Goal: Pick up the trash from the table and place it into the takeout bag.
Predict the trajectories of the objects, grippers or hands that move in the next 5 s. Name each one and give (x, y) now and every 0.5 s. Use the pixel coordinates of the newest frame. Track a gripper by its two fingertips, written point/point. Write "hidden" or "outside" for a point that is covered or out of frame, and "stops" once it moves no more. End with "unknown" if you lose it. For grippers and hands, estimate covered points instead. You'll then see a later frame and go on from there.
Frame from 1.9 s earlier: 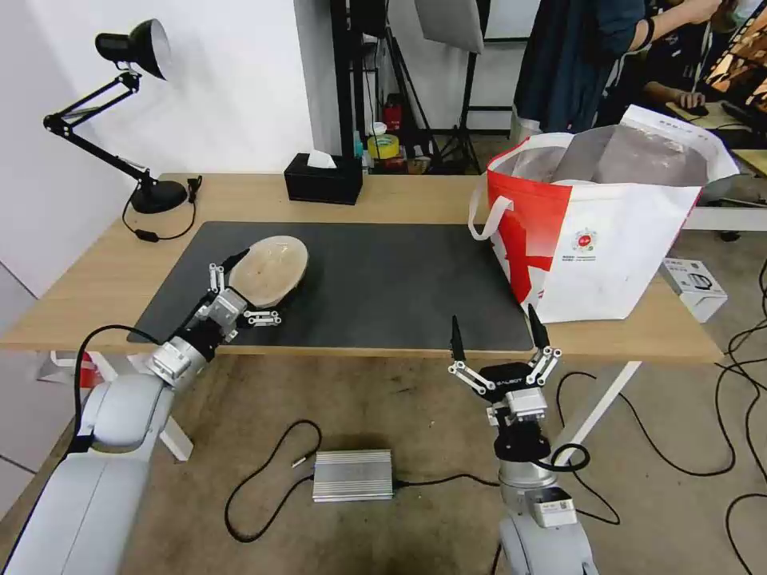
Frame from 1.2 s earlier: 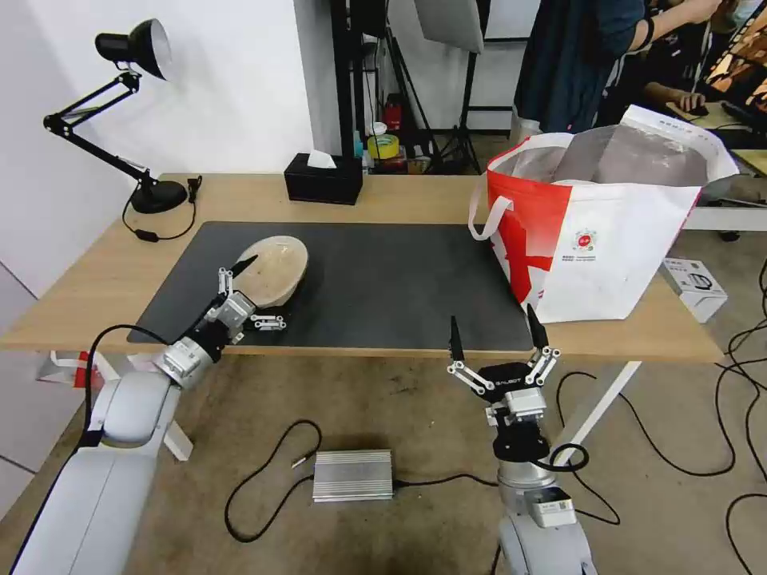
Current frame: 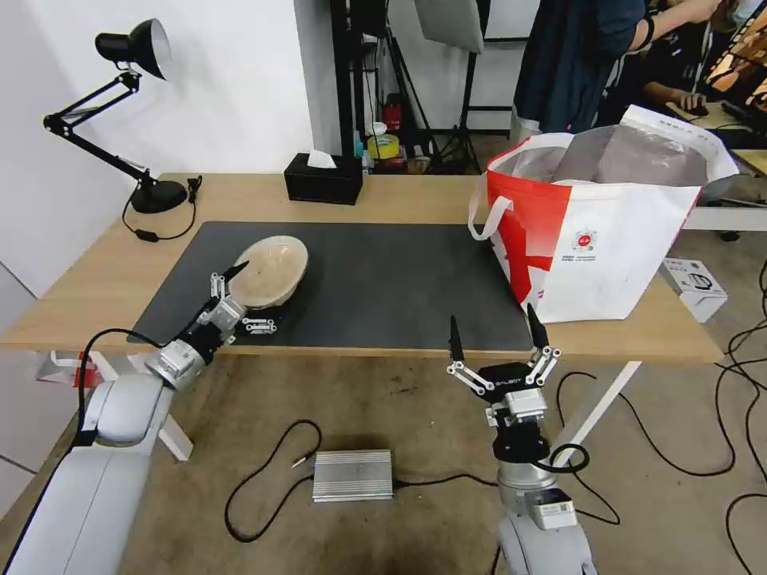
beige disposable bowl: (268, 271) (264, 269) (260, 267) (257, 265) (258, 258) (264, 236) (283, 208) (309, 178) (339, 161) (377, 146) (415, 132)
robot's left gripper: (237, 269)/(277, 304) (237, 270)/(276, 304) (248, 274)/(270, 294) (259, 283)/(260, 284) (259, 278)/(260, 279) (264, 258)/(265, 258) (286, 230)/(286, 231) (308, 205)/(309, 206) (339, 184)/(340, 185) (377, 173)/(378, 174) (414, 159)/(415, 160)

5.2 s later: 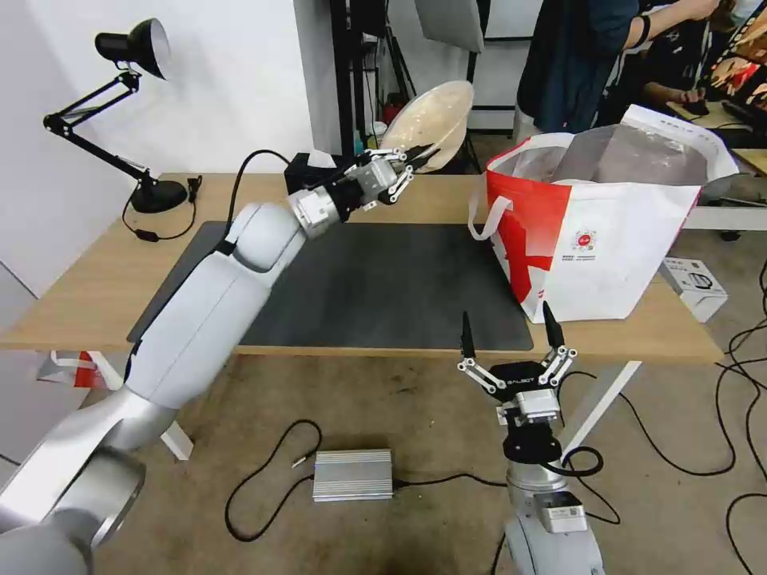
beige disposable bowl: (428, 127) (460, 113) (491, 105) (525, 115) (546, 123) (566, 135) (571, 152) (562, 173) (552, 189) (549, 194) (548, 196)
robot's left gripper: (425, 154)/(426, 155) (455, 131)/(456, 133) (487, 128)/(488, 129) (520, 138)/(521, 139) (546, 145)/(546, 146) (562, 157)/(562, 158) (574, 161)/(575, 162) (571, 151)/(575, 166) (562, 135)/(576, 187) (559, 123)/(576, 189) (543, 107)/(565, 175)
robot's right gripper: (532, 310)/(457, 320) (535, 308)/(459, 318) (545, 307)/(466, 316) (552, 307)/(472, 315) stops

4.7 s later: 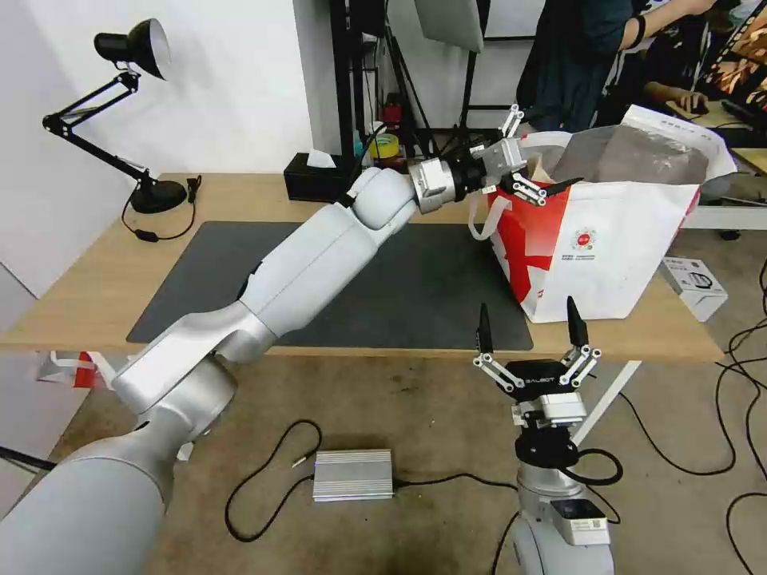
robot's left gripper: (557, 115)/(575, 183) (517, 101)/(543, 168) (446, 72)/(489, 129) (374, 83)/(424, 128) (315, 104)/(367, 144) (258, 133)/(316, 169) (237, 176)/(299, 207) (244, 210)/(306, 237) (245, 230)/(309, 254) (231, 249)/(298, 266) (228, 268)/(296, 281)
robot's right gripper: (557, 305)/(476, 312) (552, 303)/(472, 310) (546, 302)/(467, 310) (538, 302)/(460, 311) (529, 301)/(451, 312) (519, 298)/(442, 310) (515, 298)/(439, 312) stops

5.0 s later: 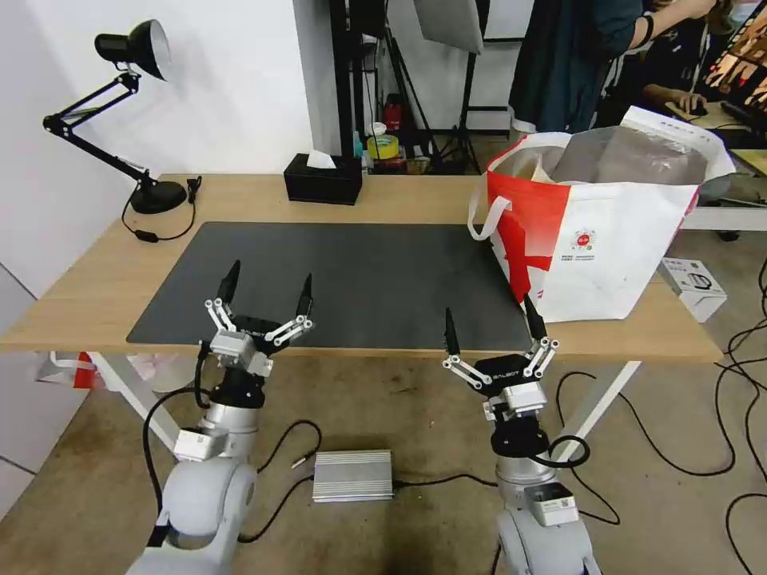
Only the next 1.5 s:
robot's left gripper: (228, 268)/(296, 281) (228, 293)/(296, 302) (229, 308)/(296, 315) (229, 310)/(297, 318)

